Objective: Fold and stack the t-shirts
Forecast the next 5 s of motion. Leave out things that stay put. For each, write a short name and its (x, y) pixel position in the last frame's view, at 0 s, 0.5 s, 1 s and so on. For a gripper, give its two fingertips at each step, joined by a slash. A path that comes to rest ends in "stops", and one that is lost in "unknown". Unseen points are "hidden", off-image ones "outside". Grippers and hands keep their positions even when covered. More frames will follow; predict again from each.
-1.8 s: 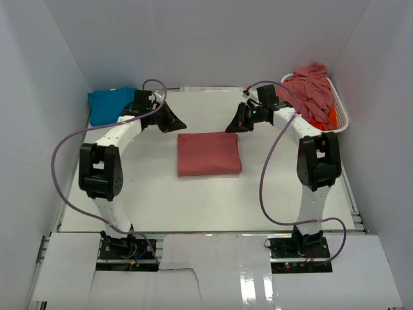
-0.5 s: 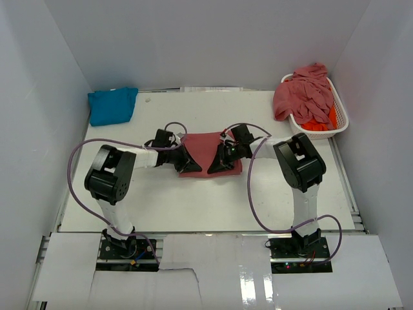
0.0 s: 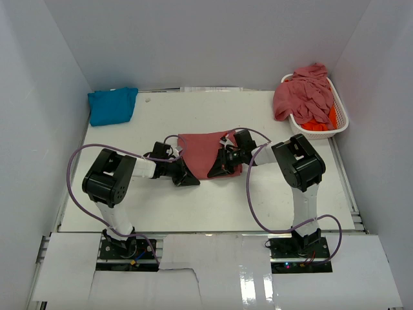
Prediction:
robot's left gripper: (199, 182)/(199, 182) (199, 157)/(199, 157) (168, 165)/(179, 156) (165, 173)/(178, 163) (171, 162)/(183, 152) (174, 159)/(186, 150) (183, 156)/(189, 152) (182, 157)/(191, 151) (182, 158)/(187, 154) (185, 159)/(188, 157) (189, 157)/(189, 157)
robot's right gripper: (208, 176)/(208, 176) (207, 166)/(208, 166) (214, 149)/(226, 154) (225, 146)/(237, 149) (230, 152)/(242, 153) (231, 155)/(244, 157) (233, 155)/(246, 157) (234, 156)/(247, 159) stops

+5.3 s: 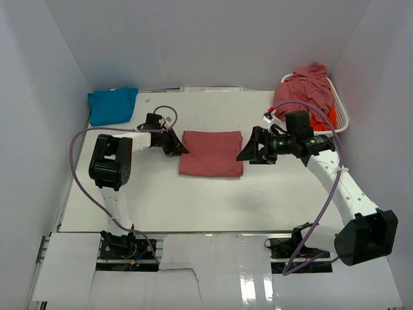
folded red t-shirt: (212, 154) (187, 131) (173, 118) (147, 107) (127, 99) (113, 98) (111, 100) stops
robot's left gripper: (186, 153)/(186, 153) (165, 132)/(165, 132) (152, 115)/(152, 115) (127, 101)/(127, 101) (108, 89)/(108, 89) (88, 92)/(88, 92) (89, 91)/(89, 91) (93, 92)/(93, 92) (91, 92)/(91, 92) (90, 95)/(91, 94) (86, 97)/(94, 93)
robot's right gripper: (237, 158)/(249, 162) (238, 165)/(250, 168) (239, 170)/(251, 173) (238, 172)/(250, 176) (233, 175)/(246, 180) (222, 183)/(236, 187) (217, 182)/(232, 187) (214, 182)/(228, 186) (212, 184)/(227, 188) stops

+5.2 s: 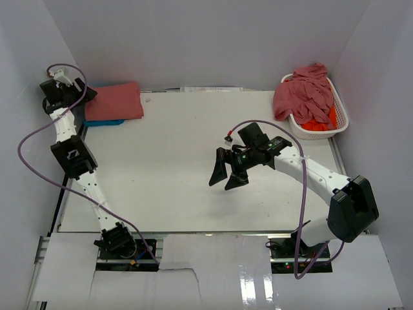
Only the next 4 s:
robot's left gripper: (84, 97)/(95, 92) (75, 79)/(87, 75) (96, 92)/(96, 92) (110, 95)/(110, 95) (104, 99)/(104, 99) (102, 102)/(102, 102) (104, 107)/(104, 107) (114, 82)/(114, 82) (139, 115)/(152, 110)
robot's right gripper: (209, 184)/(224, 188) (208, 184)/(223, 188) (208, 184)/(222, 188) (208, 185)/(222, 189) (208, 186)/(222, 190) (208, 187)/(222, 191) (207, 187)/(221, 191) (205, 183)/(218, 186) (208, 163)/(221, 165)

